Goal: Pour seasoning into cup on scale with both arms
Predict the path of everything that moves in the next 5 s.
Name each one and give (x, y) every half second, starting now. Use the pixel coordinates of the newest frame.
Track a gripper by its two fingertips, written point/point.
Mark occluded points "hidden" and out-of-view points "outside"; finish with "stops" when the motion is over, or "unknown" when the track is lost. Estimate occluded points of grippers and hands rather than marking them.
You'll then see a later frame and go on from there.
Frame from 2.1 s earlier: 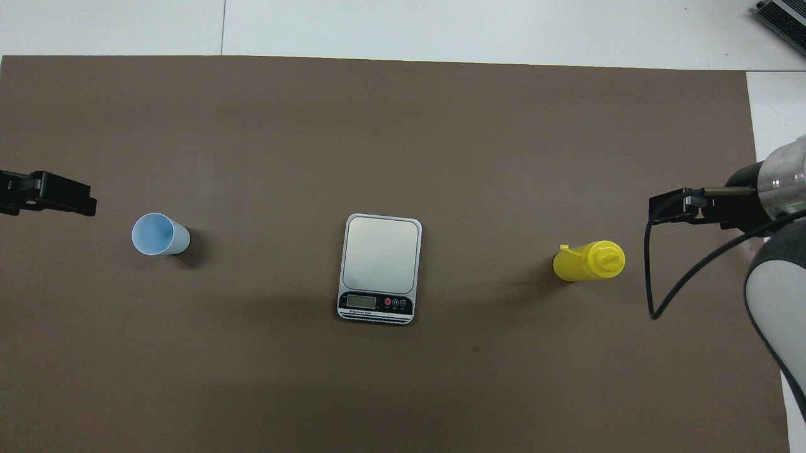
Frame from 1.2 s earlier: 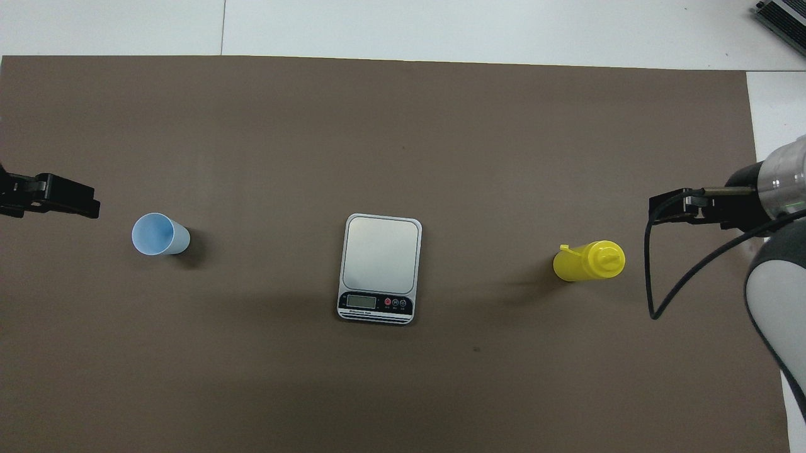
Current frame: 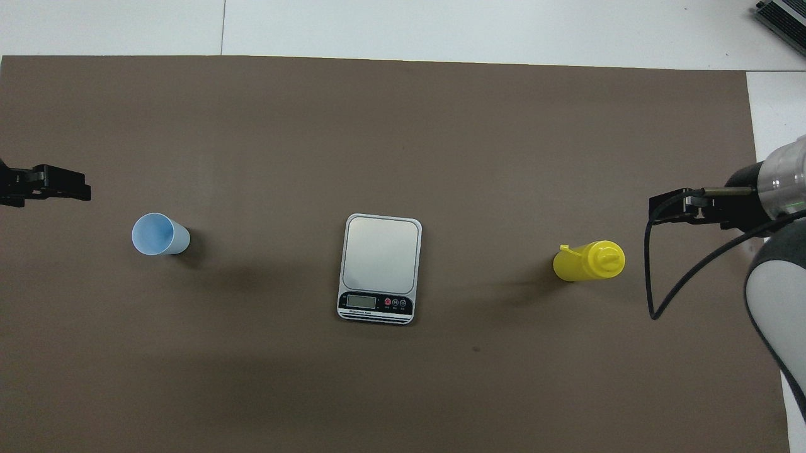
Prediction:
blue plastic cup: (161, 235) (161, 235) (158, 230) (154, 221) (212, 206) (270, 190) (332, 206) (363, 220) (374, 229) stops
robot's left gripper: (118, 208)/(65, 216) (144, 224)/(96, 234) (154, 229)/(124, 237) (136, 224)/(134, 224) (119, 185)/(117, 186) (246, 195)/(244, 195) (326, 215)/(324, 216) (347, 225)/(345, 226) (355, 230)/(354, 230) (359, 230)/(351, 232) (346, 198)/(296, 210)

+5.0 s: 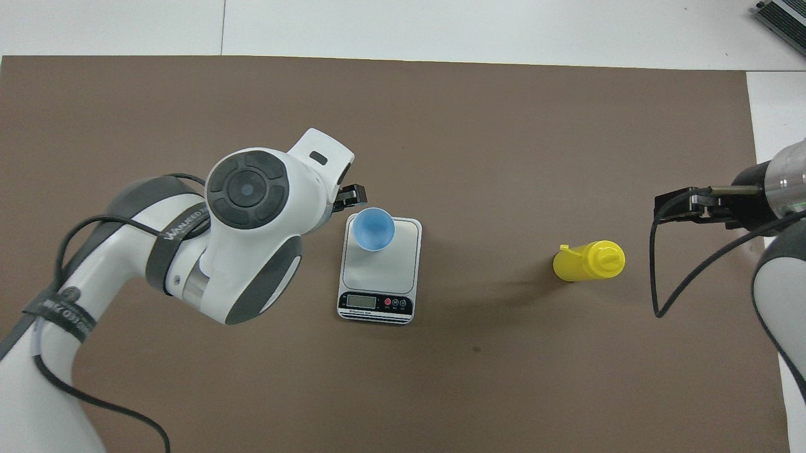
yellow squeeze bottle: (588, 262) (588, 262) (588, 262) (588, 262) (588, 262) (585, 257) (563, 237) (529, 206) (478, 179) (462, 147) (448, 135)
robot's left gripper: (346, 198)/(296, 210) (261, 189)/(201, 196) (195, 197)/(131, 198) (135, 194)/(65, 192) (124, 203)/(57, 202) (115, 205)/(49, 206) (99, 205)/(29, 205) stops
robot's right gripper: (731, 220)/(663, 215) (744, 227)/(682, 201) (692, 246)/(652, 206) (630, 263)/(604, 221) (601, 280)/(580, 238) (584, 269)/(575, 241) (556, 234)/(553, 209) (518, 210)/(517, 183) (491, 179)/(486, 152) (477, 156)/(467, 132) (452, 146)/(437, 128)

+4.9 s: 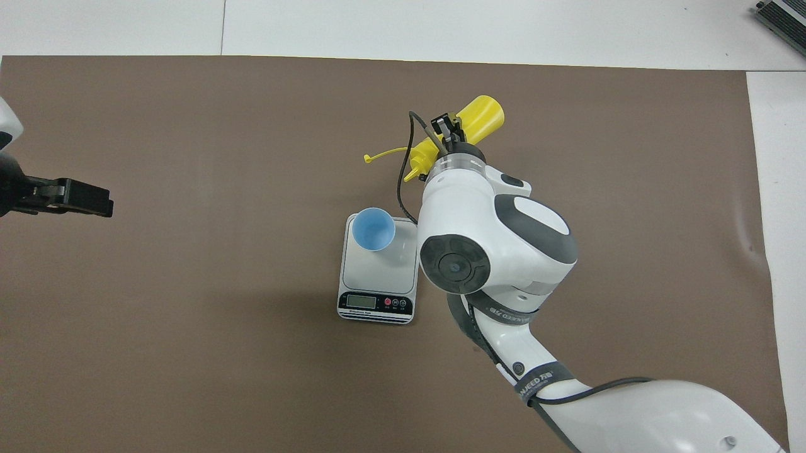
yellow squeeze bottle: (458, 133) (422, 140) (414, 137) (408, 135) (404, 133) (399, 134) (395, 141) (384, 157) (387, 166) (439, 185) (516, 220)
robot's right gripper: (464, 142)/(451, 122) (435, 147)/(417, 131) (428, 143)/(407, 130) (418, 140)/(396, 129) (417, 138)/(393, 129) (415, 135)/(392, 125) (413, 144)/(398, 124) (392, 172)/(390, 144) (415, 183)/(420, 154) (463, 208)/(465, 180) (517, 235)/(516, 209)

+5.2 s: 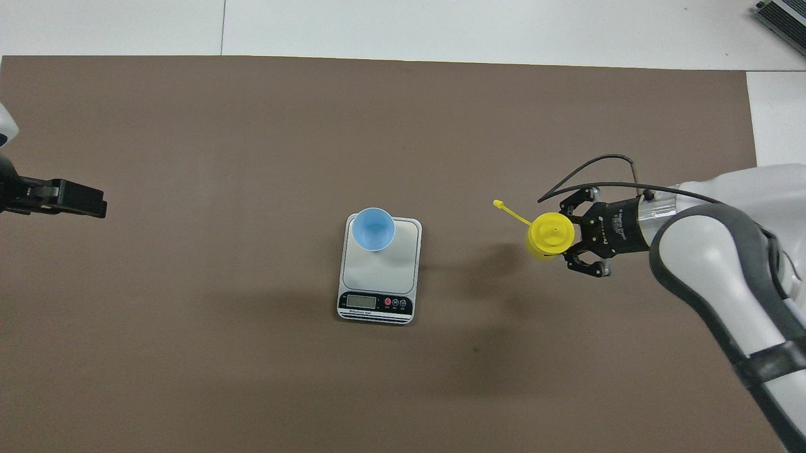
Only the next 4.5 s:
yellow squeeze bottle: (549, 237) (614, 261) (619, 260) stops
robot's right gripper: (548, 250)/(545, 225) (620, 276)/(615, 252) (621, 275)/(616, 244) (660, 286)/(648, 240) (713, 282)/(685, 238) (704, 265)/(661, 230) (692, 244)/(636, 220) (700, 222)/(631, 208) (709, 223)/(638, 216) (736, 212)/(665, 212)

